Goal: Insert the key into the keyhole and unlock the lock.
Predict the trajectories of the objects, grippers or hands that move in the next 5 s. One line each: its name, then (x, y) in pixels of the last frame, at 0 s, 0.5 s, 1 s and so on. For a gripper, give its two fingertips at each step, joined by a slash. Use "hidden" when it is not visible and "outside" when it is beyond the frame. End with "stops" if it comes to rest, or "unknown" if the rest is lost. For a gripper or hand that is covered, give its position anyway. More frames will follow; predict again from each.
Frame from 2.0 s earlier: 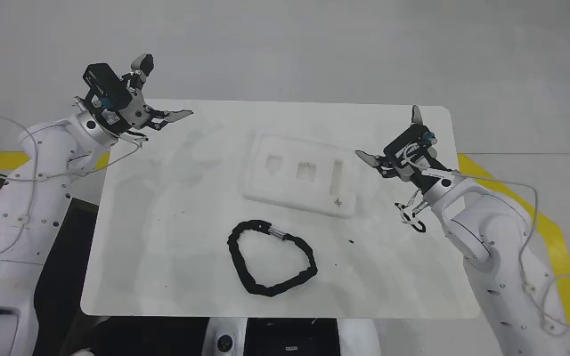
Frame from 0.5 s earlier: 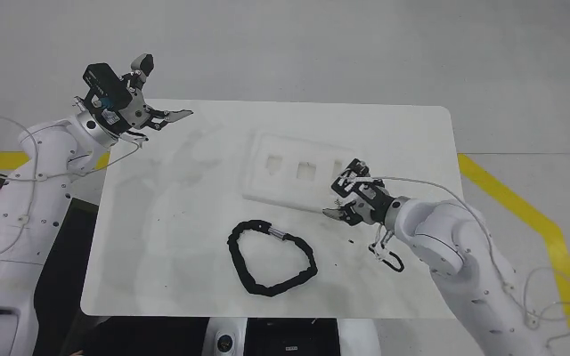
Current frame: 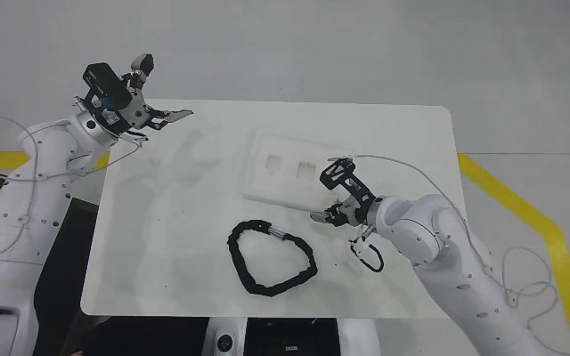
small metal key: (338, 202) (338, 202) hidden hidden hidden hidden hidden hidden hidden hidden (358, 198)
white foam block: (300, 174) (300, 174) (300, 174) (300, 174) (300, 174) (300, 174) (300, 174) (302, 174) (311, 173) (320, 172) (320, 172)
robot's right gripper: (309, 218)/(348, 185) (308, 219)/(348, 186) (301, 217)/(343, 193) (314, 209)/(345, 198) (327, 206)/(347, 197) (329, 204)/(345, 197) (332, 202)/(341, 198) (338, 199)/(339, 198) (344, 195)/(345, 194) (357, 188)/(358, 188) (356, 195)/(357, 195)

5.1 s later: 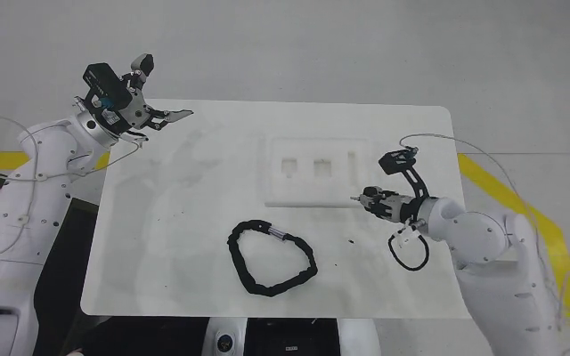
small metal key: (358, 198) (377, 190) stops
robot's left gripper: (148, 53)/(192, 113) (148, 53)/(192, 113) (151, 55)/(195, 115) (226, 125)/(236, 187) (268, 183)/(261, 243) (276, 202)/(261, 259) (276, 202)/(261, 259) (277, 206)/(262, 262) (285, 217)/(263, 270) (283, 218)/(263, 264) (282, 224)/(272, 250)
robot's right gripper: (358, 198)/(359, 197) (381, 191)/(382, 191) stops

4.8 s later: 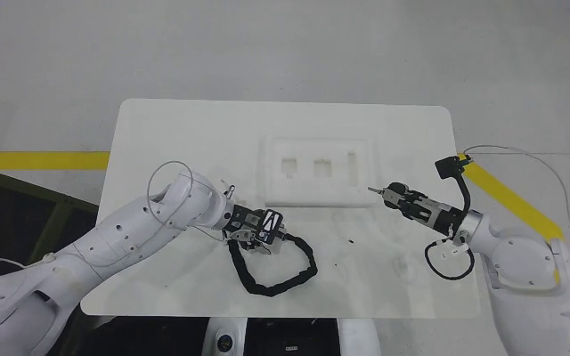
small metal key: (377, 190) (377, 190) (377, 190) (335, 213) (315, 219) (310, 214) (305, 208) (304, 208) (304, 208) (302, 207) (299, 206)
black chain lock: (271, 257) (271, 257) (273, 256) (277, 253) (279, 250) (280, 247) stops
robot's left gripper: (282, 222)/(268, 255) (282, 225)/(276, 241) (288, 230)/(287, 232) (290, 216)/(290, 218) (296, 208)/(295, 211) stops
robot's right gripper: (381, 191)/(382, 191) (381, 191)/(382, 191) (381, 191)/(382, 191) (339, 218)/(339, 217) (314, 221)/(315, 221) (313, 213)/(314, 213) (308, 208)/(309, 208) (309, 209)/(309, 209) (309, 208)/(310, 208) (309, 208)/(310, 208) (305, 204)/(306, 204)

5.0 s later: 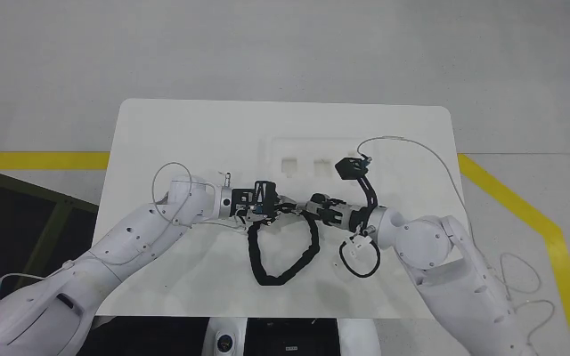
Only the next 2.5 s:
robot's right gripper: (305, 204)/(306, 204) (298, 207)/(299, 207) (287, 210)/(312, 204) (298, 215)/(315, 210) (310, 212)/(311, 212) (307, 208)/(307, 208)

